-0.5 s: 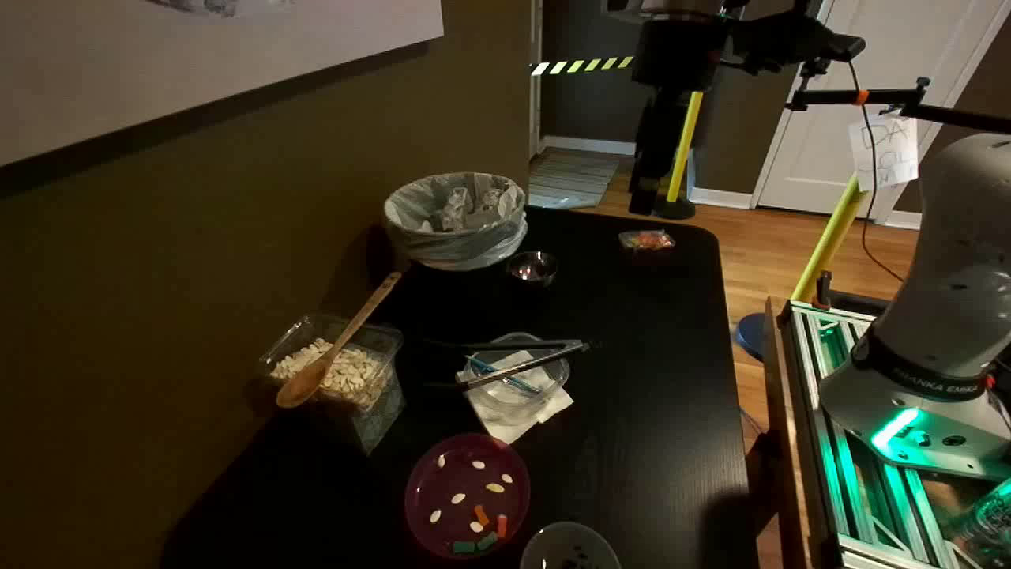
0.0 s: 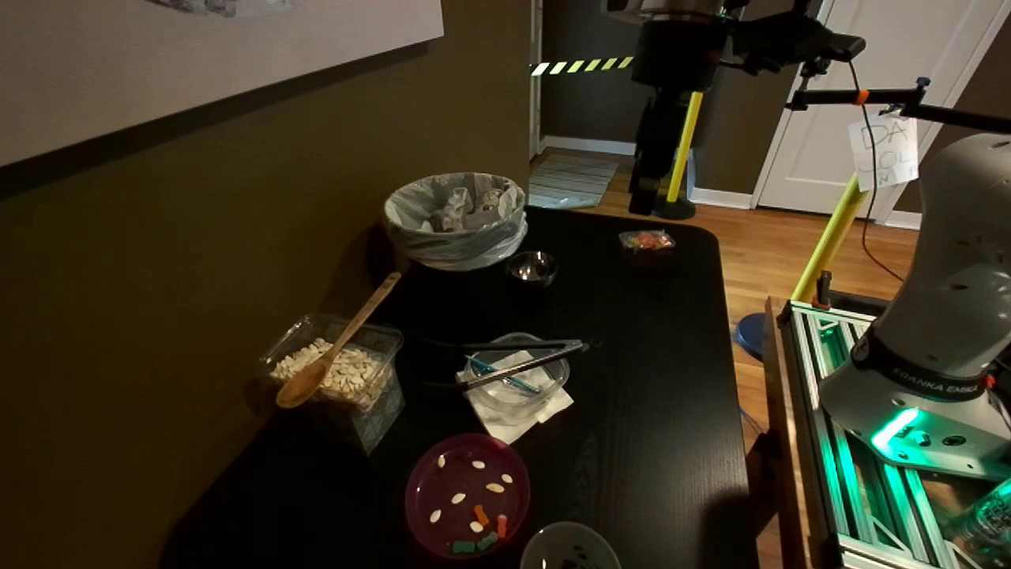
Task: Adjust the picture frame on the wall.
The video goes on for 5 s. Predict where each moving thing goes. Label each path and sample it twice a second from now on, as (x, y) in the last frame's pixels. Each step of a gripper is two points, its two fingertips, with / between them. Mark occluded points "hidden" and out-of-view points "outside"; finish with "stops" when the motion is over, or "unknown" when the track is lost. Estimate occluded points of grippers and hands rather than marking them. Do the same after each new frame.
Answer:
gripper: (636, 193)/(639, 213) (621, 181)/(616, 193) (563, 116)/(535, 97) (477, 65)/(437, 33) (442, 102)/(405, 99) (389, 61)/(349, 65) (360, 69)/(328, 91) (349, 56)/(313, 75) (316, 78)/(280, 100) (311, 94)/(275, 113) (300, 92)/(260, 107)

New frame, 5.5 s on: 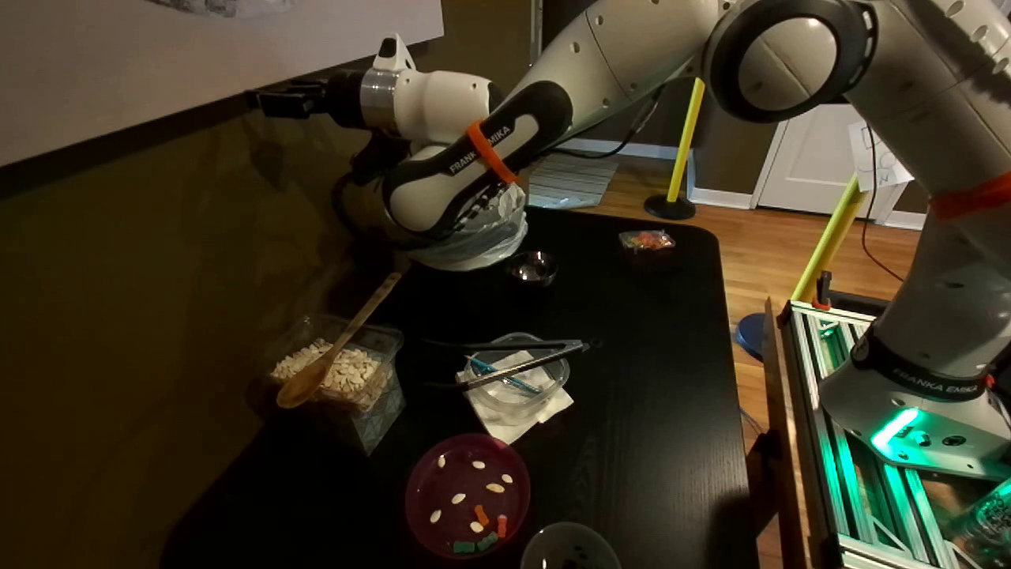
gripper: (290, 87)/(248, 98) (291, 94)/(249, 106) (282, 91)/(239, 102) (279, 91)/(237, 103) (266, 90)/(222, 103) (261, 90)/(217, 103) (264, 101)/(221, 116) (281, 114)/(245, 137) (290, 106)/(260, 128) (404, 130)/(383, 146) (475, 142)/(454, 150)

